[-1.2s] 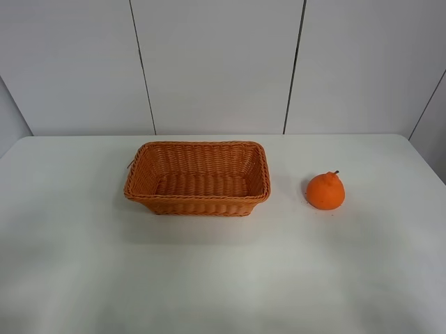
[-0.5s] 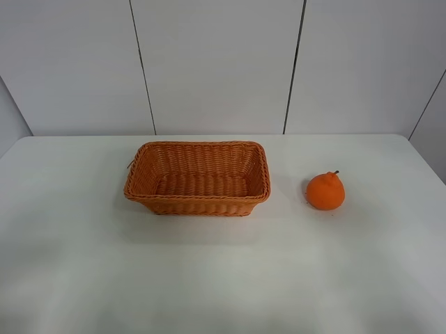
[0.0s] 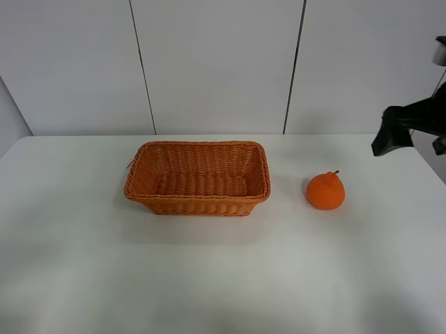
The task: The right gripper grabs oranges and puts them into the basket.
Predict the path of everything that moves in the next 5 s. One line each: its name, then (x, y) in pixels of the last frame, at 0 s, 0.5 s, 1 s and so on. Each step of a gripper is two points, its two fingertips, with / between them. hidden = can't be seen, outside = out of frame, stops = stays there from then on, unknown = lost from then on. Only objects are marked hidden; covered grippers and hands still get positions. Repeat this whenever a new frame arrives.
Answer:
orange with knobbed top: (325, 191) (325, 191) (325, 191) (330, 165) (335, 131) (303, 100) (222, 134) (206, 177) stops
black robot gripper: (375, 155)/(438, 154) (330, 165)/(377, 162) (312, 191)/(352, 187) (319, 171)/(347, 166) (332, 136)/(345, 129) (300, 105)/(313, 99) (221, 138)/(230, 129) (202, 182)/(217, 170) (196, 169)/(233, 151) (235, 127)/(275, 114) (307, 110)/(348, 106)

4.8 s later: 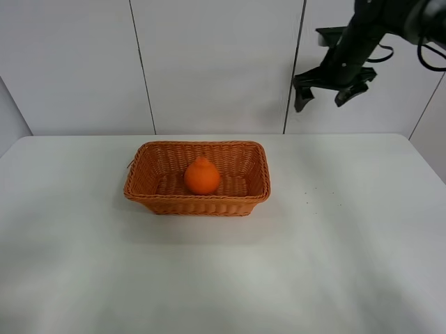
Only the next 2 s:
black robot gripper: (298, 111)/(339, 106) (326, 108)/(368, 106) (366, 136)/(422, 133) (425, 265)/(445, 266) outside

